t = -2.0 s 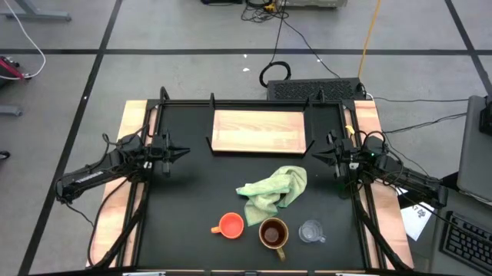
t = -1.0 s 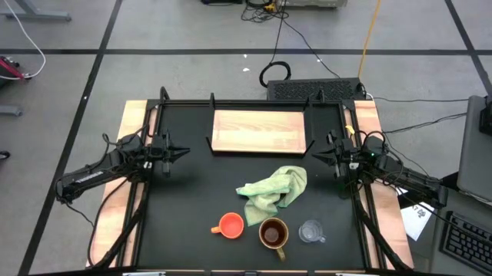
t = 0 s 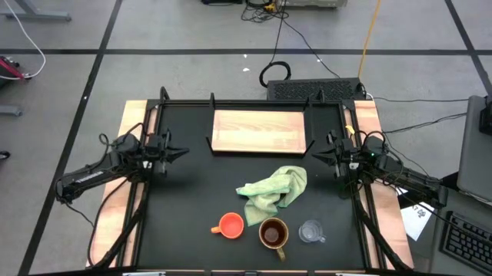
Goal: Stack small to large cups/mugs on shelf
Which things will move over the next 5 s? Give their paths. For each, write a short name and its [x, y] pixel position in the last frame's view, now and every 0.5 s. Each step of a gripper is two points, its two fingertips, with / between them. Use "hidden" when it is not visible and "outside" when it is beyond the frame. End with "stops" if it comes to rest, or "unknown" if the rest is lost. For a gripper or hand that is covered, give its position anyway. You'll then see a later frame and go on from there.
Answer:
left gripper: [189, 151]/[189, 149] [192, 154]/[192, 151] [195, 156]/[195, 154] [208, 164]/[209, 162] [222, 172]/[222, 170] [235, 176]/[236, 175] [247, 190]/[248, 188] [258, 206]/[260, 204] [270, 216]/[271, 214] [281, 214]/[282, 212] [287, 208]/[288, 206]

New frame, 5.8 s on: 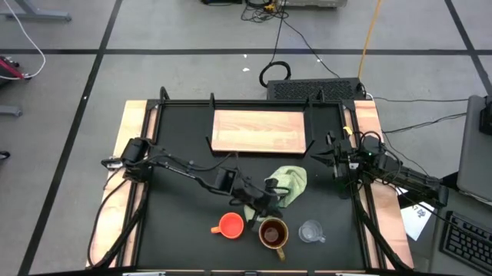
left gripper: [281, 218]/[283, 215] [277, 217]/[278, 215] [272, 228]/[274, 225] [271, 226]/[277, 220] [270, 224]/[279, 216] [267, 224]/[278, 216] [264, 223]/[276, 218] [262, 223]/[275, 220] [260, 225]/[274, 222] [259, 226]/[272, 224] [258, 226]/[270, 225]

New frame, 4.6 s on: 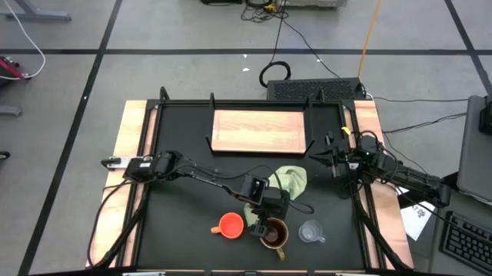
tan ceramic mug: [274, 235] [272, 235] [268, 235] [268, 235] [268, 233] [267, 228] [265, 221] [262, 214] [253, 202] [250, 198] [246, 181]
left gripper: [258, 226]/[272, 225] [258, 226]/[269, 225] [258, 226]/[263, 226] [258, 225]/[261, 226] [259, 223]/[262, 223] [258, 218]/[261, 218] [255, 211]/[258, 212] [253, 204]/[256, 205] [245, 193]/[248, 193] [242, 189]/[245, 189] [237, 173]/[240, 173]

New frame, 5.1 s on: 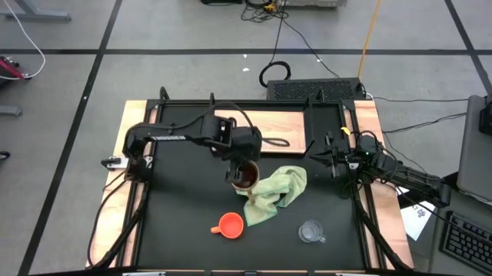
tan ceramic mug: [245, 177] [246, 164] [242, 140] [236, 123] [232, 115] [232, 116] [233, 116] [233, 117] [233, 119] stops
left gripper: [236, 169]/[239, 169] [236, 156]/[239, 156] [231, 133]/[234, 133] [226, 117]/[229, 116] [221, 110]/[224, 109] [222, 110]/[225, 109] [222, 111]/[225, 110] [222, 112]/[225, 111] [223, 114]/[226, 113] [223, 116]/[226, 116] [223, 118]/[226, 117]

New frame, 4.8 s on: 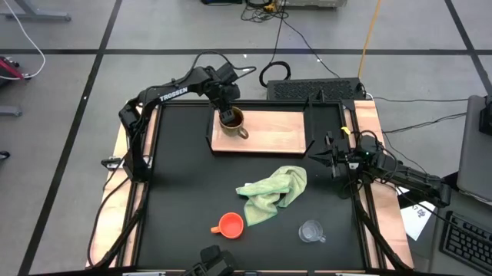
left gripper: [222, 117]/[225, 117] [224, 118]/[227, 117] [226, 120]/[229, 119] [226, 120]/[229, 119] [224, 122]/[231, 119] [221, 126]/[234, 119] [221, 126]/[234, 119] [220, 125]/[234, 118] [218, 121]/[231, 114] [212, 116]/[226, 108] [204, 112]/[217, 104]

